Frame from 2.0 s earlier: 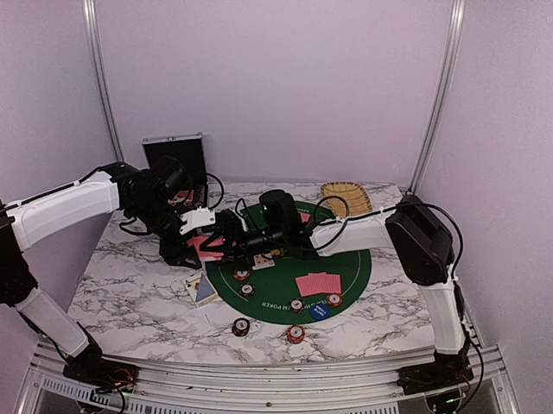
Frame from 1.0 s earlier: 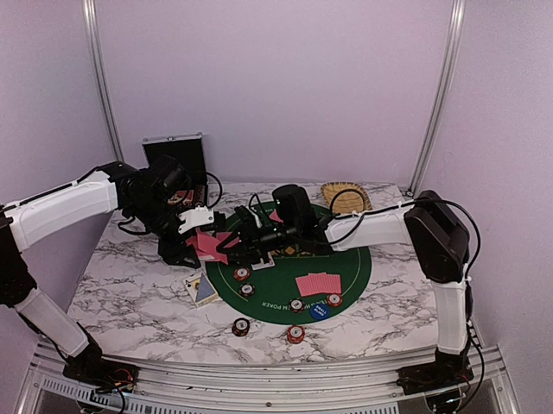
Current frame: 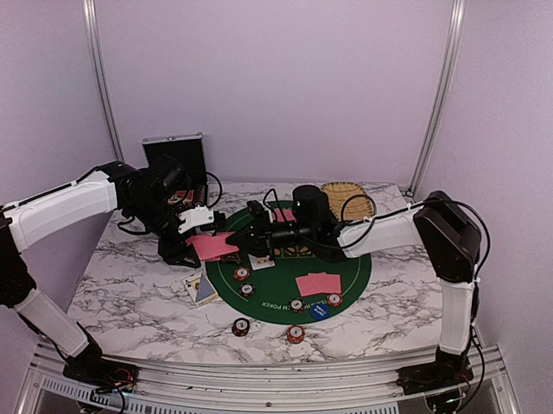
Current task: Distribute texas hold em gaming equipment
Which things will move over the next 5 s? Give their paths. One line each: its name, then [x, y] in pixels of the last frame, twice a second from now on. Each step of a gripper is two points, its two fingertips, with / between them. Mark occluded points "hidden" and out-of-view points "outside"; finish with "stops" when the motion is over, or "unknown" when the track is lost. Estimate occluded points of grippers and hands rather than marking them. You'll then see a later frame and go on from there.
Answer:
deck of red-backed cards: [203, 248] [201, 248] [200, 248] [196, 247] [194, 247] stops
red-backed playing card: [215, 246] [234, 232] [254, 218] [276, 223] [277, 243] [274, 252] stops
red-backed playing card: [201, 246] [200, 246] [198, 246] [194, 246] [192, 245] stops
robot's left gripper: [197, 245]/[199, 266] [197, 245]/[199, 266] [193, 245]/[195, 266] [189, 245]/[191, 266] stops
robot's right gripper: [227, 241]/[228, 244] [232, 238]/[232, 238] [262, 214]/[262, 214] [283, 217]/[283, 217] [272, 232]/[272, 232] [270, 250]/[271, 249] [269, 267]/[274, 253] [298, 213]/[312, 208] [281, 240]/[292, 241] [278, 233]/[289, 234] [284, 219]/[297, 221]

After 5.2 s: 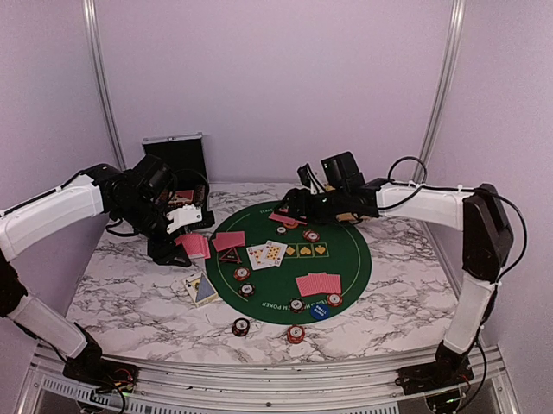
robot's right gripper: [273, 212]/[293, 218] [223, 241]/[242, 252] [205, 238]/[220, 254] [190, 236]/[204, 253] [176, 239]/[189, 258] [181, 244]/[193, 261] [190, 241]/[200, 256] [196, 235]/[205, 249] [200, 235]/[210, 248] [196, 240]/[206, 253] [204, 236]/[211, 245]

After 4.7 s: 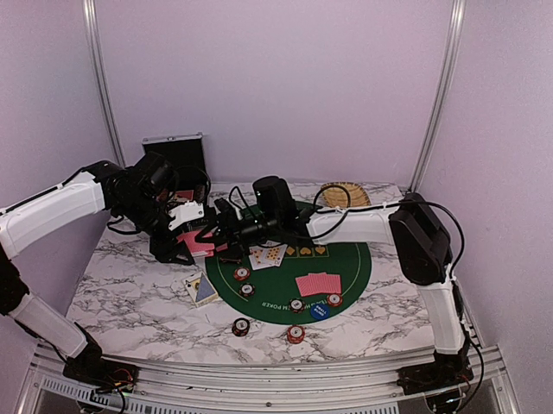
red-backed playing card: [197, 241] [199, 241] [199, 239] [199, 238] [197, 237] [218, 236] [248, 234] [277, 228] [289, 237] hidden hidden
robot's right gripper: [198, 240]/[207, 252] [207, 237]/[213, 245] [209, 231]/[213, 237] [207, 235]/[209, 239] [202, 235]/[204, 238] [215, 243]/[215, 243] [256, 236]/[256, 236] [289, 215]/[289, 215] [297, 225]/[297, 225] [286, 240]/[286, 240] [279, 255]/[279, 255]

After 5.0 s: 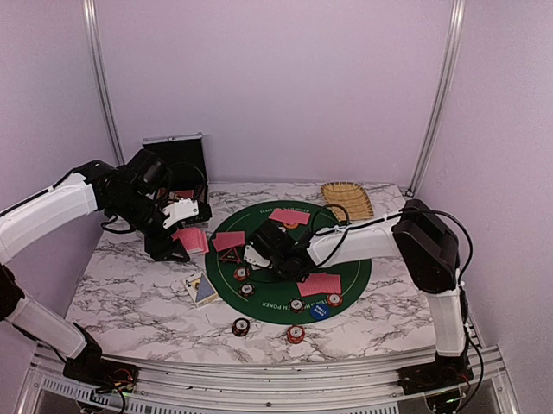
robot's right gripper: [280, 257]/[280, 257] [286, 265]/[286, 265] [292, 262]/[292, 262] [290, 265]/[291, 262] [284, 267]/[291, 247] [279, 187]/[311, 169] [256, 194]/[280, 198] [216, 224]/[236, 236] [197, 228]/[214, 244] [180, 232]/[195, 251] [173, 235]/[188, 254]

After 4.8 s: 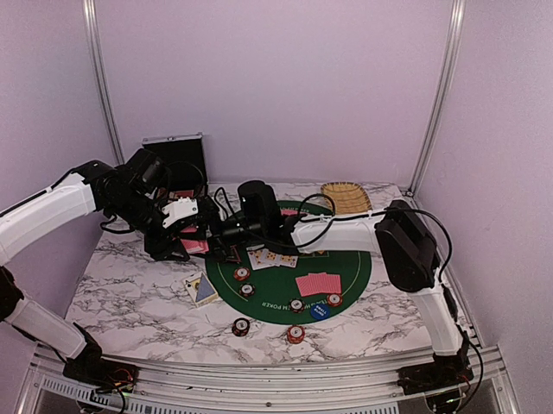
red-backed playing card: [189, 238] [191, 238] [193, 237] [194, 237] [194, 236] [194, 236] [194, 235] [194, 235] [237, 217] [278, 239] [297, 250]
robot's right gripper: [175, 235]/[189, 254] [177, 239]/[191, 256] [192, 236]/[203, 247] [201, 234]/[205, 239] [203, 233]/[208, 239] [209, 232]/[214, 238] [202, 233]/[204, 238] [201, 241]/[201, 241] [244, 220]/[244, 220] [290, 239]/[290, 239] [310, 250]/[310, 250]

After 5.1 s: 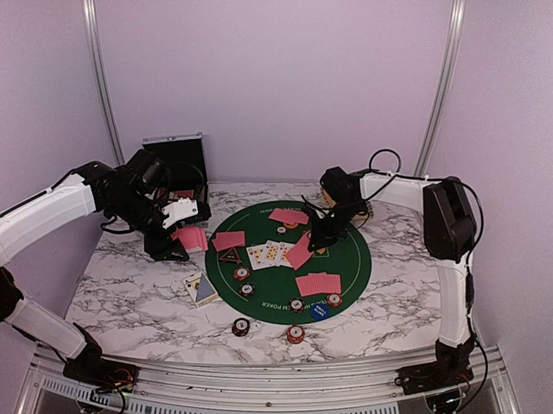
robot's right gripper: [309, 251]/[309, 251] [310, 254]/[310, 254] [304, 254]/[316, 252] [306, 248]/[324, 246] [256, 222]/[279, 231] [202, 238]/[219, 253] [189, 239]/[203, 257] [175, 240]/[189, 258] [176, 242]/[191, 258] [191, 240]/[203, 254] [198, 238]/[206, 248]

